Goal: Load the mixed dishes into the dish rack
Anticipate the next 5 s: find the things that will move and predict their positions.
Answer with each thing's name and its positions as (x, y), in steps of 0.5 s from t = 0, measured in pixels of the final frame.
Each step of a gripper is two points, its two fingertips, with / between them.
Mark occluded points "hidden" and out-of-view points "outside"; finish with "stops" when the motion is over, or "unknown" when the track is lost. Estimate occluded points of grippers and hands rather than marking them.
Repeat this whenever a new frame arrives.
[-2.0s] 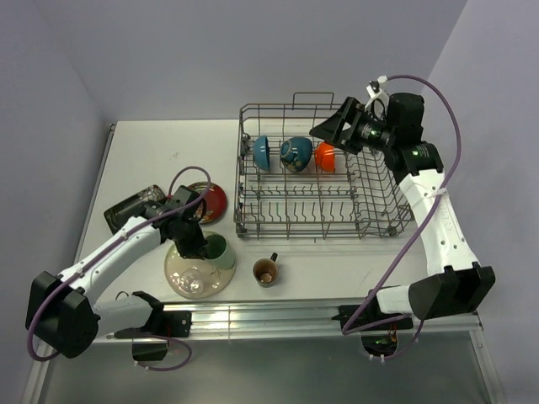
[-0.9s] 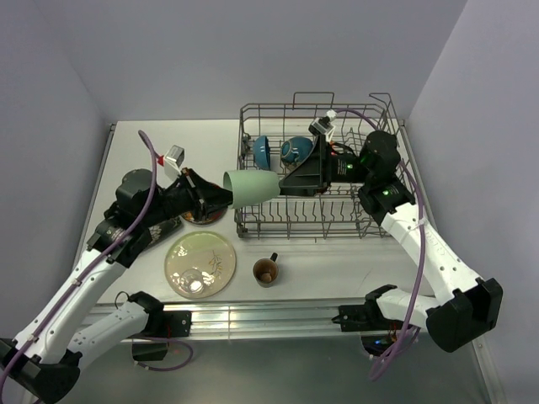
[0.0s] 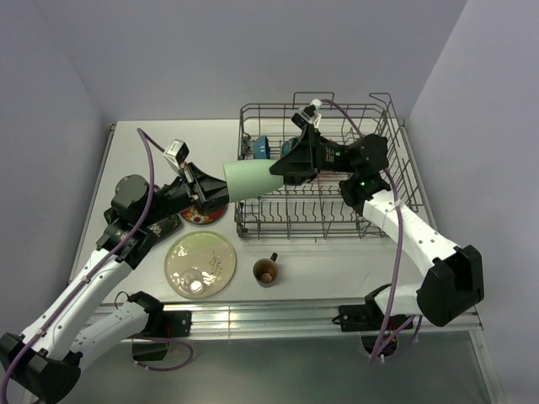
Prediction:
pale green cup: (253, 178) (276, 150) (339, 122) (354, 141) (351, 144) (344, 150) stops
dark brown mug: (266, 271) (266, 271) (266, 271) (266, 271) (266, 271) (266, 271) (266, 271) (264, 271) (254, 269) (255, 269) (264, 267)
robot's left gripper: (244, 189)/(244, 188) (221, 195)/(228, 174) (224, 226)/(239, 212) (234, 227)/(249, 220) (244, 231)/(259, 226) (240, 250)/(254, 246) (250, 262)/(263, 259) (258, 266)/(270, 265) (240, 273)/(256, 271) (243, 269)/(259, 267) (240, 265)/(264, 263)
robot's right gripper: (268, 171)/(263, 178) (291, 131)/(294, 140) (339, 116)/(358, 124) (348, 131)/(368, 135) (344, 133)/(363, 137) (337, 134)/(363, 140) (327, 124)/(357, 130) (353, 147)/(387, 151) (345, 153)/(377, 157) stops

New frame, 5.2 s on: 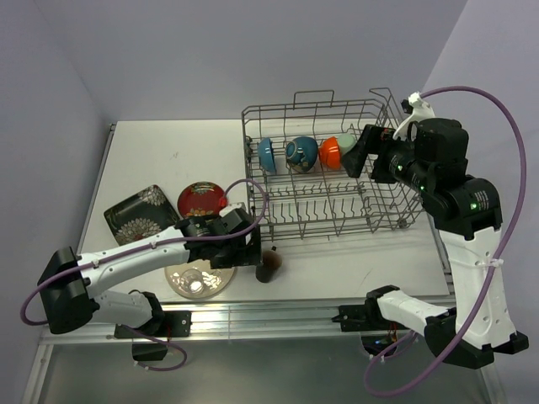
dark brown mug: (269, 265) (290, 264) (295, 263) (295, 263) (295, 263) (295, 263) (293, 261) (291, 256) (297, 231) (300, 227) (295, 224)
robot's left gripper: (232, 265)/(261, 262) (229, 249)/(258, 244) (224, 237)/(253, 232) (226, 237)/(253, 230) (223, 248)/(249, 240) (223, 248)/(250, 241) (221, 250)/(248, 243) (243, 223)/(268, 219) (273, 219)/(286, 218) (282, 215)/(288, 216) (284, 218)/(290, 219)
robot's right gripper: (342, 158)/(373, 161) (339, 162)/(370, 165) (319, 212)/(345, 212) (310, 260)/(327, 261) (301, 261)/(313, 261) (296, 266)/(307, 265) (288, 272)/(288, 272) (289, 259)/(289, 259) (292, 241)/(293, 240) (295, 237)/(296, 236) (292, 233)/(293, 232)

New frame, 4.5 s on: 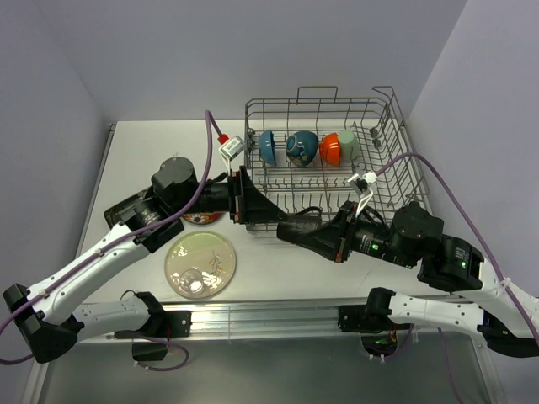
dark brown mug: (300, 227) (295, 223) (293, 217) (291, 213) (287, 213) (284, 212) (285, 210) (279, 188) (267, 187) (268, 182) (271, 179)
robot's left gripper: (282, 215)/(288, 216) (284, 218)/(290, 219) (287, 224)/(288, 226) (281, 219)/(279, 221) (284, 216)/(283, 216) (283, 215)/(281, 215) (283, 213)/(281, 213) (271, 186)/(280, 182) (257, 186)/(273, 184) (257, 180)/(273, 179) (263, 179)/(279, 178)
robot's right gripper: (295, 237)/(296, 236) (292, 233)/(292, 232) (290, 227)/(290, 226) (287, 224)/(288, 224) (282, 224)/(283, 224) (284, 220)/(284, 219) (284, 218)/(285, 217) (304, 200)/(326, 196) (346, 196)/(373, 199) (351, 201)/(377, 204) (353, 204)/(380, 207)

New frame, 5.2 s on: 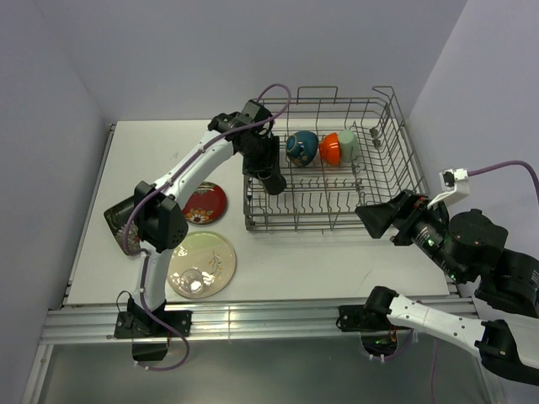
dark brown mug: (272, 180) (272, 178) (274, 172) (277, 174) (279, 177) (282, 181) stops
robot's left gripper: (263, 178)/(280, 177) (263, 177)/(279, 176) (265, 171)/(281, 169) (268, 173)/(284, 172) (265, 174)/(287, 174) (267, 169)/(289, 169) (246, 147)/(274, 144) (204, 162)/(232, 155) (186, 193)/(212, 184) (189, 223)/(214, 209) (187, 240)/(212, 224)
robot's right gripper: (356, 205)/(382, 209) (362, 208)/(387, 212) (362, 208)/(387, 212) (362, 208)/(386, 213) (356, 207)/(382, 212) (348, 208)/(374, 212) (303, 206)/(333, 204) (282, 188)/(282, 188) (277, 188)/(277, 188) (284, 182)/(284, 182) (282, 162)/(282, 162)

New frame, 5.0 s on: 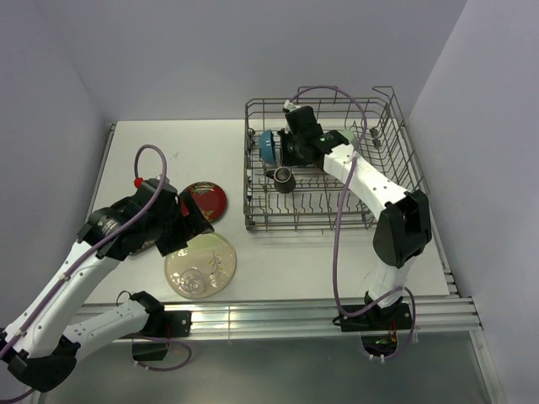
clear drinking glass: (192, 281) (192, 281) (192, 281) (192, 281) (192, 281) (192, 281) (192, 281) (211, 252) (241, 218) (249, 201) (249, 199)
robot's left gripper: (187, 243)/(212, 228) (186, 249)/(210, 235) (186, 250)/(209, 236) (184, 253)/(206, 239) (183, 266)/(206, 253) (187, 272)/(209, 260) (196, 279)/(211, 271) (217, 224)/(218, 223) (246, 204)/(247, 204) (247, 194)/(247, 194) (247, 194)/(246, 193)
robot's right gripper: (282, 162)/(282, 162) (287, 174)/(287, 174) (284, 180)/(284, 180) (283, 170)/(283, 170) (286, 169)/(286, 169) (299, 150)/(311, 149) (327, 170)/(339, 169) (307, 187)/(329, 185) (271, 198)/(275, 203) (272, 198)/(273, 201) (261, 195)/(261, 199)

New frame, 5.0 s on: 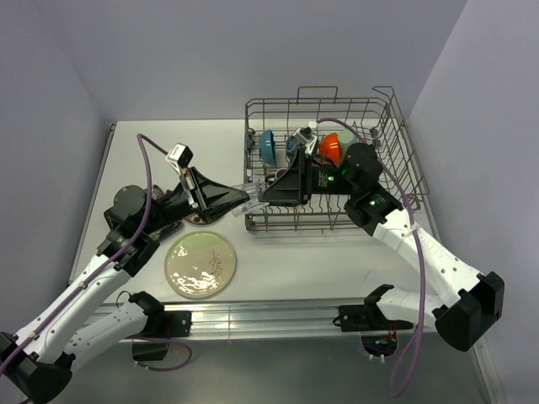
clear drinking glass: (249, 199) (249, 196) (266, 191) (288, 191) (289, 189) (286, 190) (282, 200) stops
robot's left gripper: (247, 194)/(247, 193) (243, 207)/(233, 191) (199, 199)/(209, 181) (199, 209)/(221, 191) (203, 203)/(227, 187) (202, 198)/(226, 180) (202, 197)/(225, 180) (197, 201)/(221, 183) (192, 205)/(216, 187) (168, 204)/(188, 185) (135, 202)/(155, 183)
robot's right gripper: (258, 197)/(258, 201) (251, 200)/(253, 204) (267, 182)/(279, 184) (287, 192)/(303, 190) (286, 190)/(301, 187) (281, 193)/(296, 189) (277, 203)/(291, 199) (278, 205)/(292, 200) (269, 203)/(293, 194) (271, 188)/(299, 180) (275, 206)/(302, 198)

